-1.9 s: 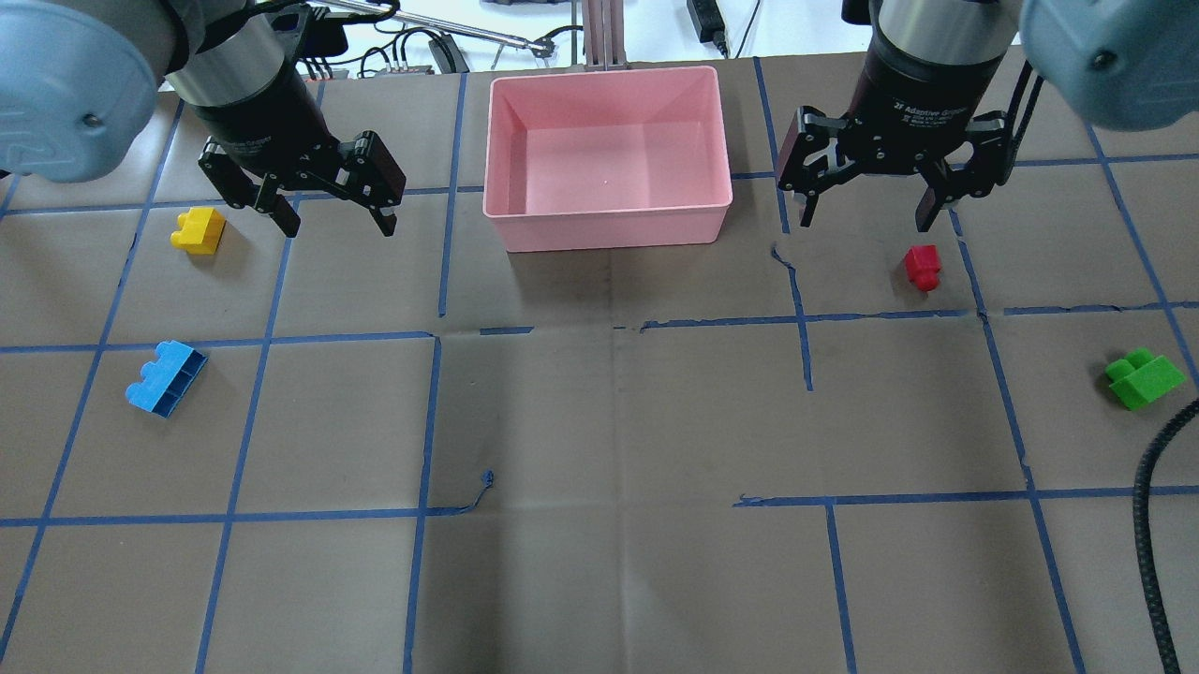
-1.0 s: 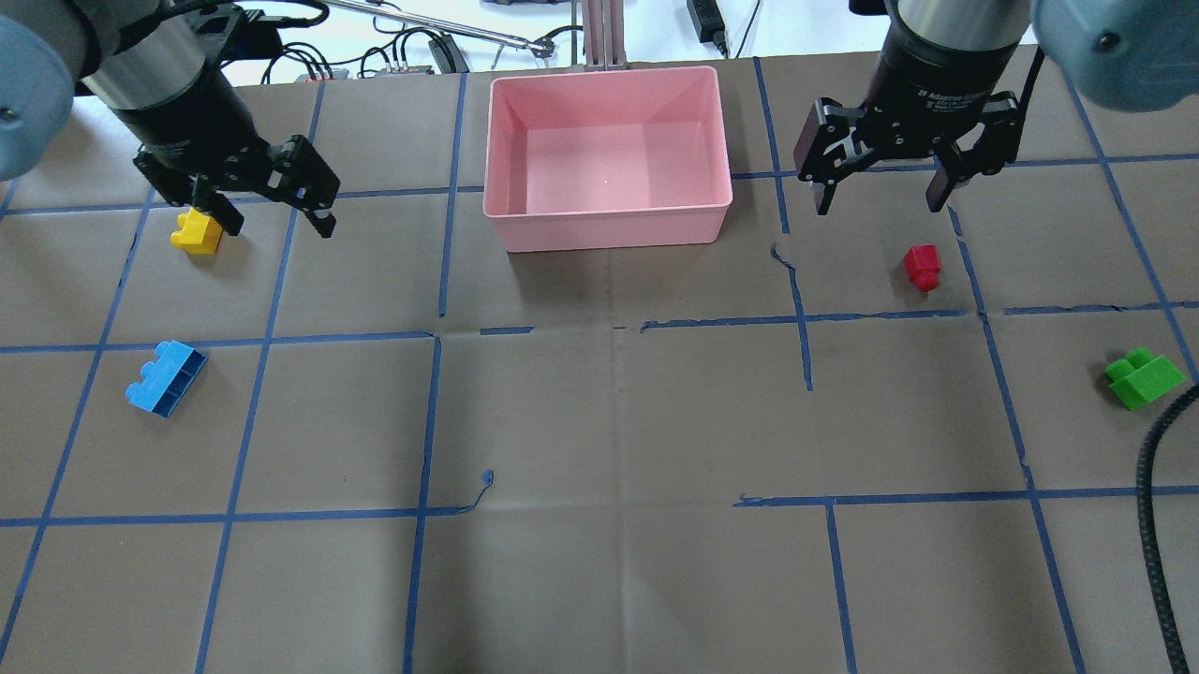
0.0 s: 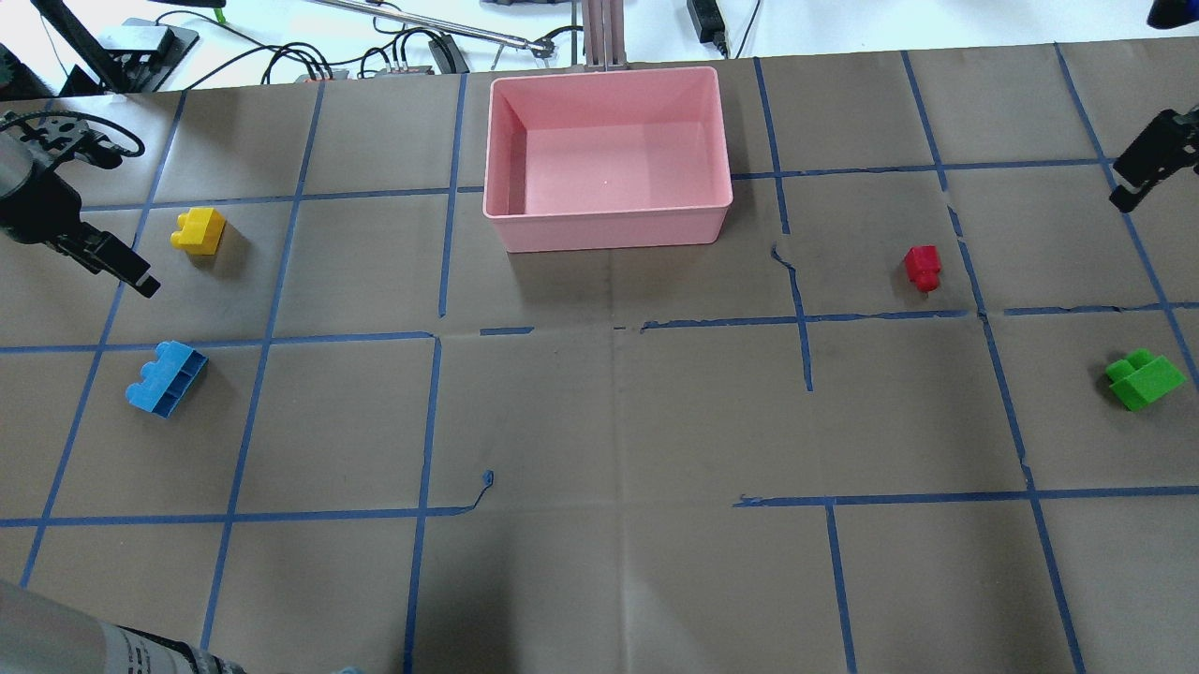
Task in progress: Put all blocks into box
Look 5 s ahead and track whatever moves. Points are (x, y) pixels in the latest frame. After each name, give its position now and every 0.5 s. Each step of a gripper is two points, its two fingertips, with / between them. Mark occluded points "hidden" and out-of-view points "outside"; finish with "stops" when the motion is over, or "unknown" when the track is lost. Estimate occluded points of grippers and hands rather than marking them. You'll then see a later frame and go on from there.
blue block: (165, 378) (165, 378) (165, 378) (160, 372) (175, 305) (225, 227) (349, 169) (488, 135) (543, 177) stops
green block: (1143, 378) (1143, 378) (1143, 378) (1143, 378) (1145, 377) (1147, 368) (1127, 272) (1067, 146) (948, 101) (837, 85) (712, 95)
robot's left gripper: (107, 269)/(157, 290) (134, 326)/(175, 350) (153, 354)/(192, 379) (162, 358)/(190, 376) (162, 294)/(191, 312) (236, 192)/(271, 209) (342, 127)/(380, 140) (484, 122)/(523, 131) (513, 129)/(557, 136) (411, 112)/(474, 117) (240, 164)/(303, 168)
robot's right gripper: (1115, 204)/(1194, 178) (1166, 261)/outside (1125, 326)/(1181, 300) (1110, 367)/(1160, 342) (1119, 387)/(1168, 363) (1124, 376)/(1161, 359) (1119, 265)/(1164, 248) (1031, 147)/(1088, 135) (904, 103)/(963, 99) (808, 87)/(866, 89) (681, 92)/(732, 96)

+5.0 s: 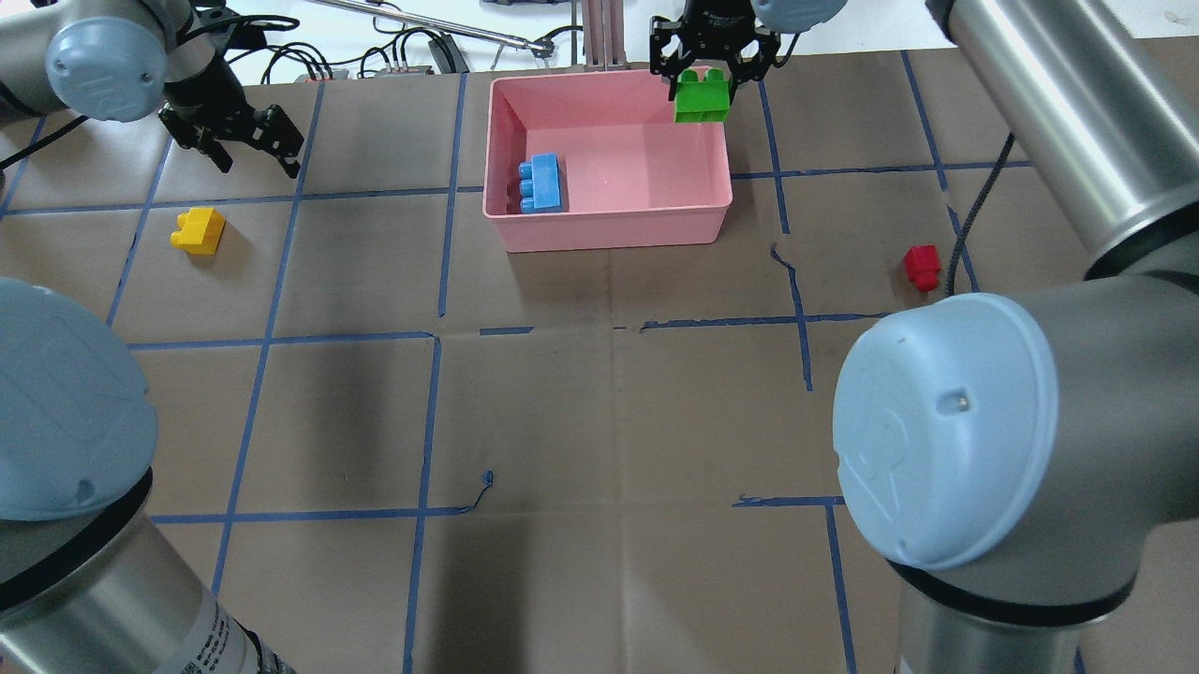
yellow block: (199, 232) (199, 232) (199, 232) (199, 232) (200, 226) (238, 190) (365, 134) (487, 130) (533, 162) stops
green block: (701, 96) (680, 124) (664, 143) stops
red block: (922, 268) (922, 268) (922, 268) (922, 268) (922, 268) (922, 268) (922, 268) (925, 258) (938, 223) (914, 124) (779, 102)
robot's left gripper: (232, 166)/(294, 171) (161, 189)/(223, 192) (155, 203)/(213, 209) (167, 221)/(221, 227) (183, 232)/(218, 236) (213, 191)/(249, 196) (355, 126)/(395, 131) (485, 131)/(525, 125) (496, 137)/(554, 125) (431, 127)/(499, 118) (377, 139)/(453, 131)
robot's right gripper: (674, 96)/(725, 100) (641, 130)/(689, 133) (642, 118)/(708, 121) (710, 100)/(785, 99) (848, 123)/(919, 118) (903, 214)/(966, 212) (899, 266)/(957, 265) (902, 272)/(947, 271) (918, 233)/(942, 232) (898, 133)/(925, 131) (761, 106)/(788, 108)

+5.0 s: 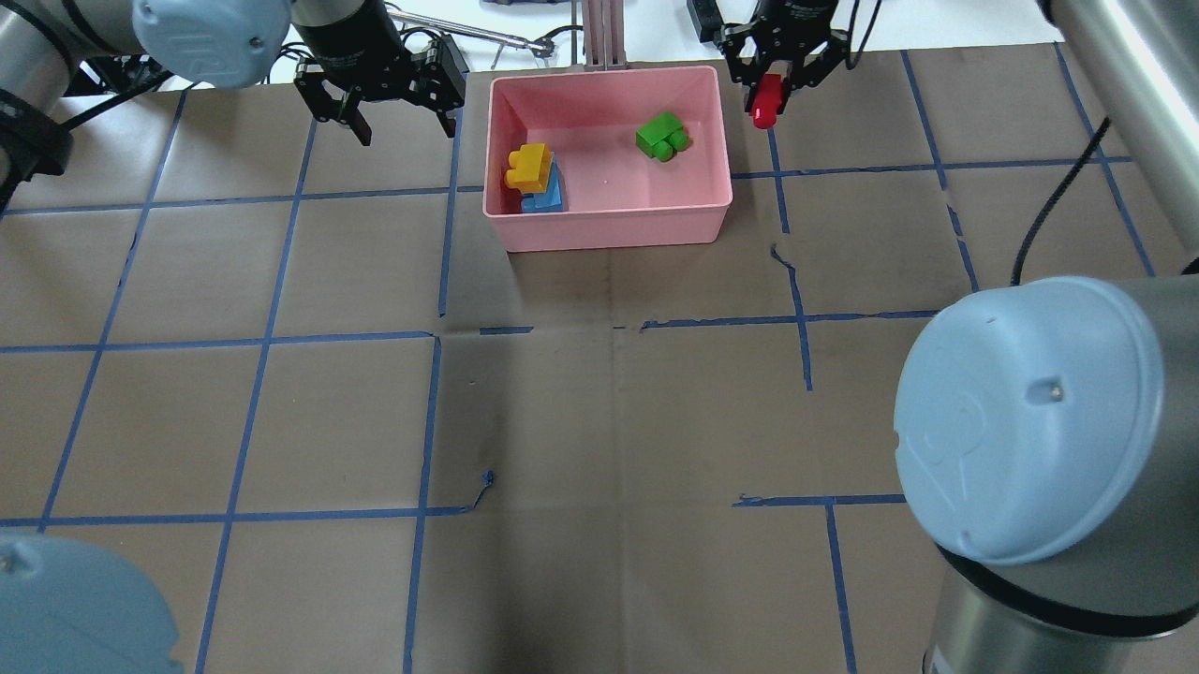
red block: (766, 101) (690, 135) (697, 145) (687, 148) (675, 152) (677, 160) (682, 178) (679, 161) (675, 130) (676, 105) (681, 91)
robot's left gripper: (373, 141)/(449, 133) (327, 166)/(411, 159) (302, 183)/(387, 176) (284, 165)/(374, 155) (278, 160)/(370, 149) (282, 157)/(373, 145) (281, 163)/(373, 150) (280, 165)/(373, 152) (275, 171)/(368, 158) stops
robot's right gripper: (749, 109)/(776, 111) (669, 145)/(698, 148) (647, 147)/(710, 153) (631, 154)/(695, 158) (623, 159)/(687, 158) (624, 166)/(688, 165) (628, 187)/(692, 186) (629, 179)/(693, 179) (622, 132)/(687, 132) (624, 121)/(686, 107) (635, 113)/(693, 86)

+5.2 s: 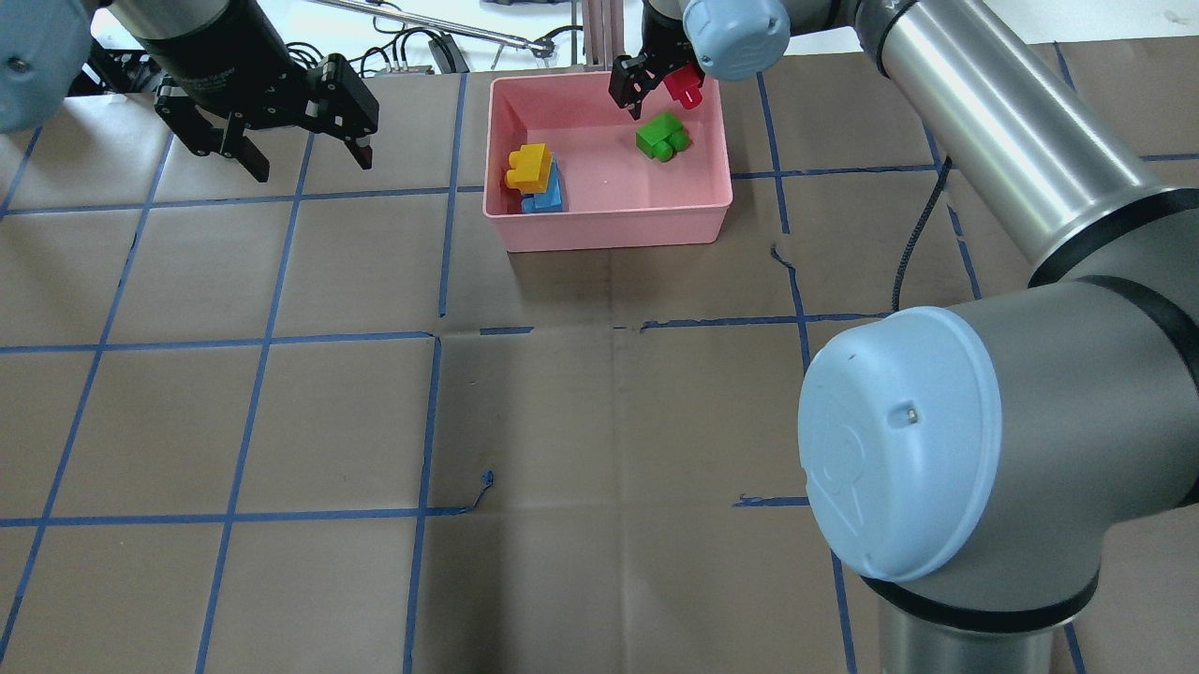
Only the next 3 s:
red block: (684, 84) (694, 175) (697, 206) stops
robot's right gripper: (636, 112)/(690, 79) (639, 113)/(681, 67) (640, 112)/(682, 67) (694, 89)/(747, 49) (787, 104)/(867, 83) (818, 182)/(917, 177) (824, 203)/(927, 199)

